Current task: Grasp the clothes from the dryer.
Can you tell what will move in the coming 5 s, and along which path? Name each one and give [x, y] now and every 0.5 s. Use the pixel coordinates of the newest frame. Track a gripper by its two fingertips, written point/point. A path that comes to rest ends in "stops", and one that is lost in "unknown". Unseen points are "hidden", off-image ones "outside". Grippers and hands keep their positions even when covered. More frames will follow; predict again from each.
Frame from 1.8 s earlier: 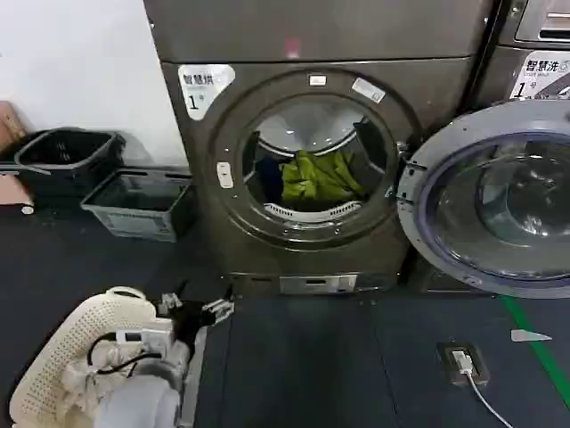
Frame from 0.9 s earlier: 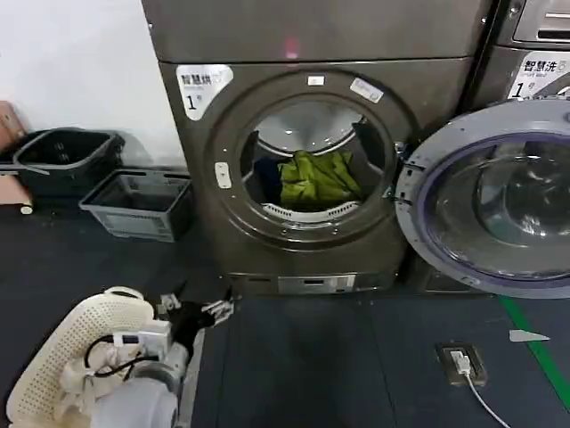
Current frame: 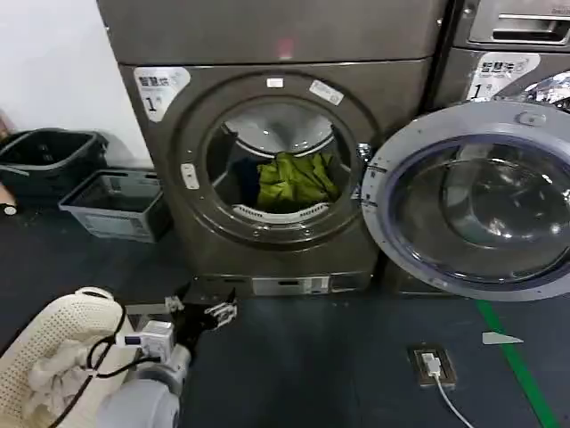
green garment: [295, 180] [281, 181] [269, 181] [263, 183] [256, 184] [251, 188] [251, 195] [250, 203] [248, 212] [248, 222] [245, 238]

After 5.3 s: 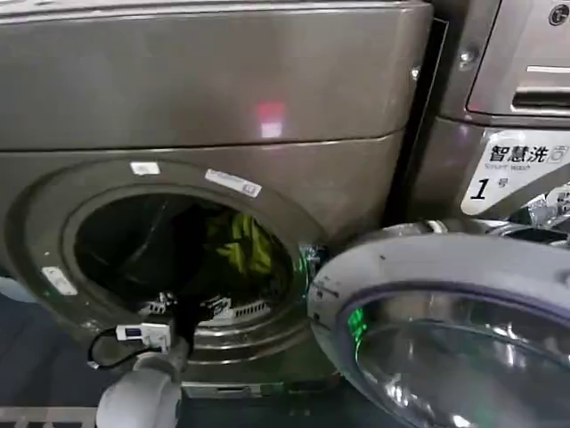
green garment: [242, 248] [237, 267] stops
robot's left gripper: [196, 280]/[231, 284] [195, 274]/[229, 277] [208, 258]/[238, 261] [218, 242]/[245, 247] [211, 240]/[234, 252] [229, 233]/[235, 257] [232, 250]/[224, 274] [233, 253]/[224, 277] [235, 268]/[227, 291] [233, 289]/[233, 289] [231, 293]/[231, 293]

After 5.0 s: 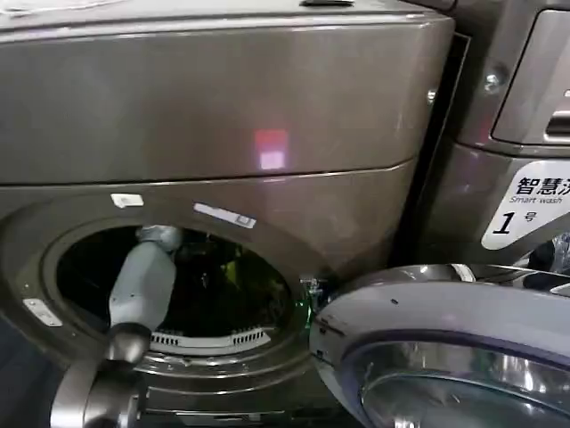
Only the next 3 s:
robot's left gripper: [231, 293]/[231, 293] [234, 288]/[234, 288] [239, 284]/[239, 284] [248, 256]/[248, 256] [242, 187]/[242, 187] [217, 175]/[217, 175] [213, 176]/[213, 176]

